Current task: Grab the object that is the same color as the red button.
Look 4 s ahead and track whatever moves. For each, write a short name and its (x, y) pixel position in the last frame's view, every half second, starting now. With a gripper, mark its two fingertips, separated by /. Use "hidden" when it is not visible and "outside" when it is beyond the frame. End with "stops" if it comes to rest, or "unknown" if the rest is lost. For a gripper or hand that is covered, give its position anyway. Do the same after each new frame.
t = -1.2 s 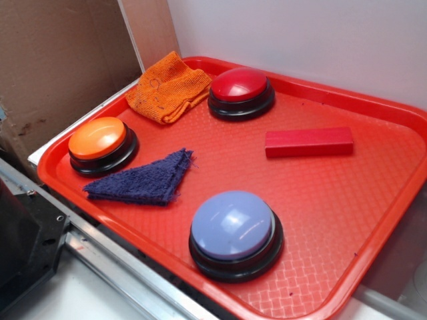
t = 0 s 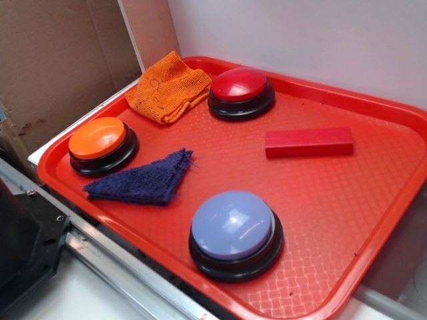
red rectangular block: (309, 142) (309, 142) (309, 142) (309, 142) (309, 142) (309, 142) (305, 142) (294, 143) (255, 99)
robot's right gripper: outside (212, 18)/(233, 42) (204, 55)/(221, 83) (228, 96)/(249, 126) (268, 90)/(295, 115) (272, 130)/(295, 160) (270, 144)/(290, 171) (259, 154)/(275, 178) (216, 102)/(242, 119)

